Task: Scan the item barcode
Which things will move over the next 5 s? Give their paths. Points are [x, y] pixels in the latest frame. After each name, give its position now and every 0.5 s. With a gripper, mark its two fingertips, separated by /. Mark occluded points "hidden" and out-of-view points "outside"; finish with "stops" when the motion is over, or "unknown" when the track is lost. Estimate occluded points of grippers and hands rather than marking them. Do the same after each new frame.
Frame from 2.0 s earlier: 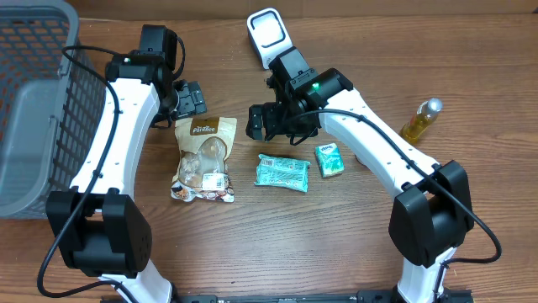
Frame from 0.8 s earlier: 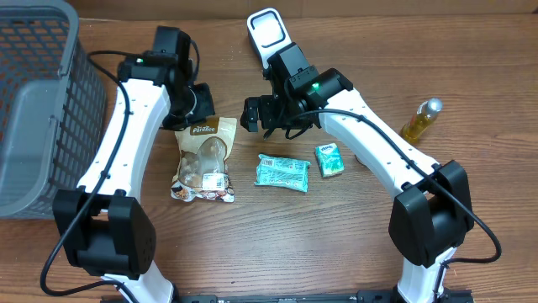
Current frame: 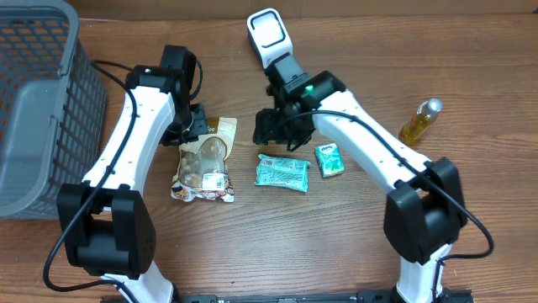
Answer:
beige and brown snack pouch: [204, 160] [204, 160] [204, 160] [205, 161] [214, 168] [220, 173] [220, 173] [220, 173] [222, 175] [224, 179] [223, 180]
large teal packet: [282, 173] [295, 178] [311, 185] stops
robot's left gripper: [186, 139]/[189, 139] [169, 141]/[173, 140] [164, 141]/[166, 141] [170, 133]/[170, 133] [204, 142]/[205, 141] [203, 145]/[206, 145] [184, 166]/[185, 166] [186, 186]/[186, 186] [188, 183]/[189, 183] [192, 180]/[192, 180] [192, 179]/[193, 179]
robot's right gripper: [257, 141]/[280, 142] [252, 169]/[262, 168] [300, 148]/[315, 150] [284, 138]/[303, 144] [279, 134]/[303, 142] [267, 140]/[292, 145] [241, 151]/[266, 148] [238, 153]/[263, 148] [234, 166]/[255, 163] [227, 171]/[245, 172] [227, 173]/[235, 174]

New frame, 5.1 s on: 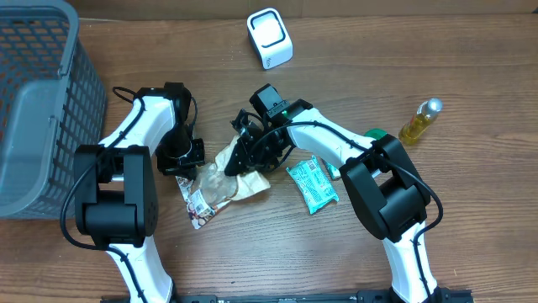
beige and brown snack pouch: [223, 180] [224, 179] [234, 147] [238, 68] [244, 20] [263, 19] [270, 22] [266, 45] [260, 100] [261, 115] [264, 120]
robot's left gripper: [192, 178]/[193, 178] [189, 143]/[189, 143] [142, 98]/[181, 88] stops
robot's right gripper: [229, 174]/[234, 174] [233, 173]/[233, 173] [240, 142]/[240, 142] [253, 69]/[253, 69] [254, 28]/[254, 28] [267, 17]/[267, 17] [267, 27]/[267, 27] [271, 32]/[271, 32] [268, 107]/[286, 100] [278, 120]/[314, 110] [275, 111]/[310, 100]

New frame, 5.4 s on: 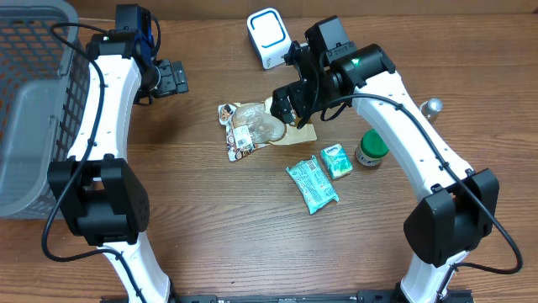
robot's left gripper: [140, 98]/[180, 88] [140, 98]/[180, 88] [140, 98]/[180, 88] [144, 96]/[184, 87] [156, 120]/[192, 111] [163, 134]/[197, 125] [153, 176]/[188, 166] [151, 200]/[187, 189] [151, 214]/[188, 204] [136, 187]/[178, 181] [130, 181]/[175, 176]

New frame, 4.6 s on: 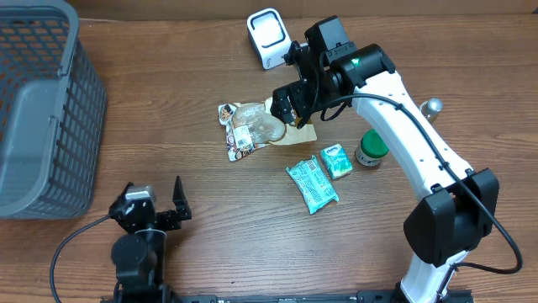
robot's right gripper: [275, 111]/[310, 100] [275, 111]/[310, 100] [275, 111]/[310, 100] [275, 111]/[310, 100] [275, 111]/[310, 100] [275, 111]/[310, 100] [277, 114]/[312, 103] [289, 122]/[323, 103] [346, 157]/[386, 140] [375, 182]/[420, 170] [387, 170]/[443, 153]

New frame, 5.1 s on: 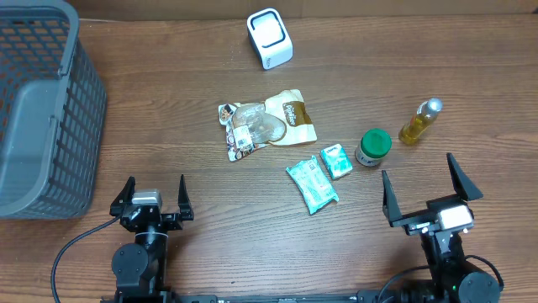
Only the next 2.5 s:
robot's right gripper: [387, 171]/[444, 154] [372, 174]/[420, 157] [374, 175]/[418, 164] [382, 171]/[424, 166] stops

